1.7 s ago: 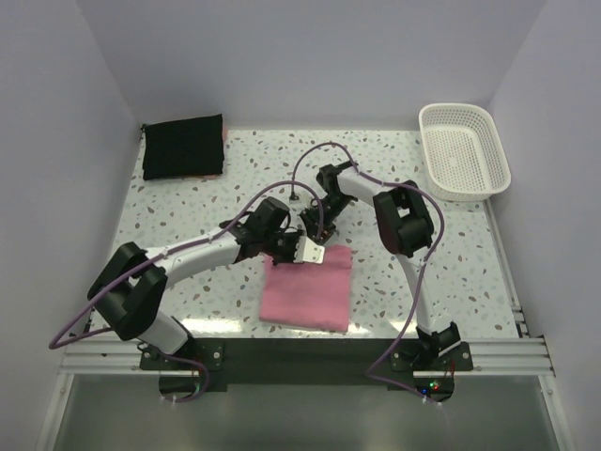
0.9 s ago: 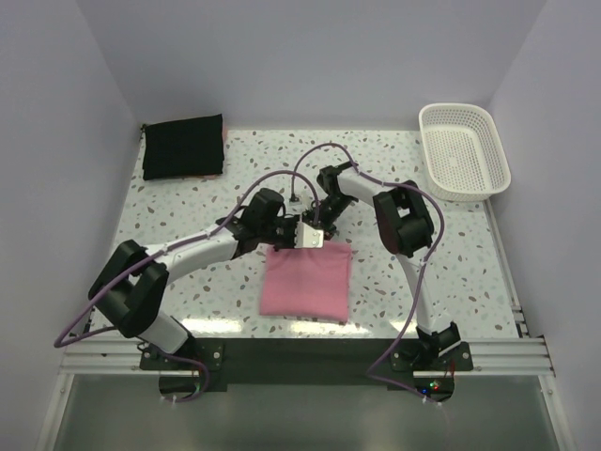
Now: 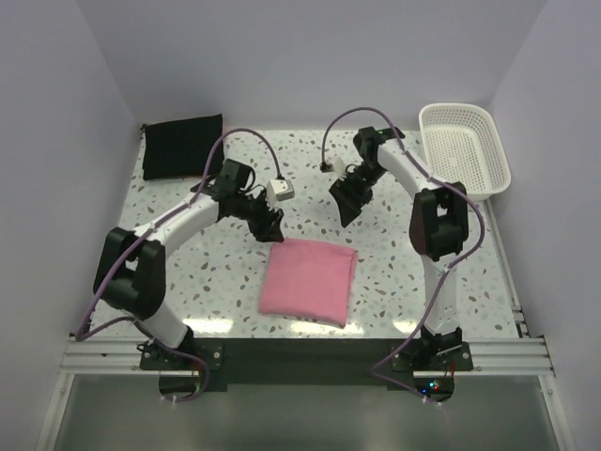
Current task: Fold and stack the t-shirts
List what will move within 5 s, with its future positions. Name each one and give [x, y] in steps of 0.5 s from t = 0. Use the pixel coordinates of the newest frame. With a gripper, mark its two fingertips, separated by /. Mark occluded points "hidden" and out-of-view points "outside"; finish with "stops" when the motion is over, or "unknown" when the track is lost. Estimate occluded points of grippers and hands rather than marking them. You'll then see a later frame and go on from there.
folded pink t-shirt: [308, 281] [308, 281] [308, 281] [308, 281] [308, 281] [309, 279] [311, 278] [313, 270] [312, 252] stops
robot's left gripper: [279, 227]/[283, 239] [277, 230]/[283, 240] [277, 236]/[281, 242] [279, 240]/[280, 242] [280, 240]/[280, 241] [279, 241]/[280, 241] [279, 237]/[279, 238] [278, 231]/[279, 232] [267, 208]/[274, 215] [304, 250]/[309, 263] [298, 280]/[303, 280]
robot's right gripper: [342, 227]/[349, 216] [348, 258]/[352, 253] [348, 251]/[352, 244] [346, 246]/[346, 246] [346, 248]/[350, 240] [347, 251]/[349, 249] [353, 244]/[353, 244] [355, 240]/[355, 239] [345, 222]/[353, 214] [314, 252]/[324, 246] [321, 281]/[334, 287]

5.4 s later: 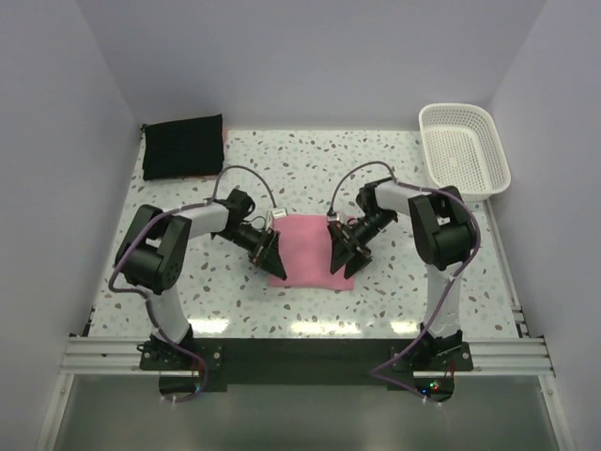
robot's left gripper: [282, 271]/[287, 276] [296, 218]/[305, 225] [277, 213]/[287, 214] [229, 161]/[253, 177] [201, 203]/[224, 200] [205, 220]/[227, 215] [206, 224]/[228, 219] [227, 241]/[242, 231] [259, 245]/[272, 229] [273, 244]/[285, 226] [283, 230]/[287, 224]
robot's right gripper: [331, 271]/[344, 276] [323, 226]/[334, 228] [330, 216]/[340, 222] [327, 209]/[343, 199] [294, 253]/[304, 226] [280, 279]/[281, 265] [281, 281]/[282, 273] [281, 263]/[281, 263] [281, 259]/[281, 259] [273, 261]/[273, 261] [261, 256]/[261, 255]

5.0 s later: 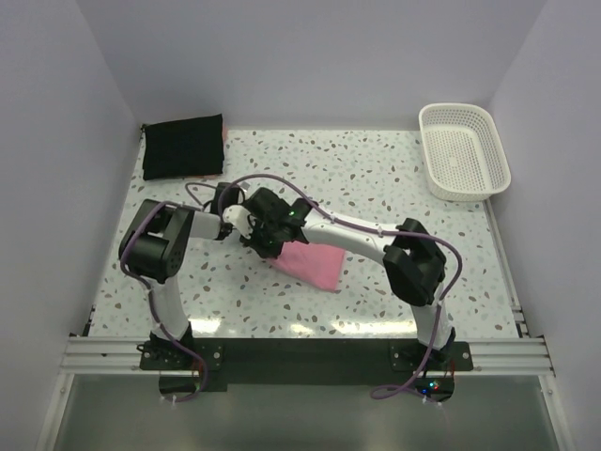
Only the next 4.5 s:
folded pink t-shirt: [305, 253] [277, 214] [249, 175] [230, 147] [226, 139] [226, 131] [220, 129] [203, 133] [193, 140] [187, 144]
robot's left gripper: [283, 229]/[285, 227] [266, 195]/[267, 195] [242, 137]/[243, 137] [225, 120]/[226, 121] [223, 113]/[224, 113] [222, 105]/[223, 106] [214, 103]/[215, 103] [190, 109]/[191, 109] [147, 114]/[176, 122] [143, 104]/[174, 114]
robot's right gripper: [261, 255]/[261, 255] [276, 230]/[293, 205] [307, 221]/[326, 198] [308, 220]/[327, 197] [308, 222]/[326, 198] [308, 222]/[326, 198] [308, 223]/[326, 200] [308, 222]/[327, 199] [311, 219]/[330, 196] [352, 179]/[378, 166]

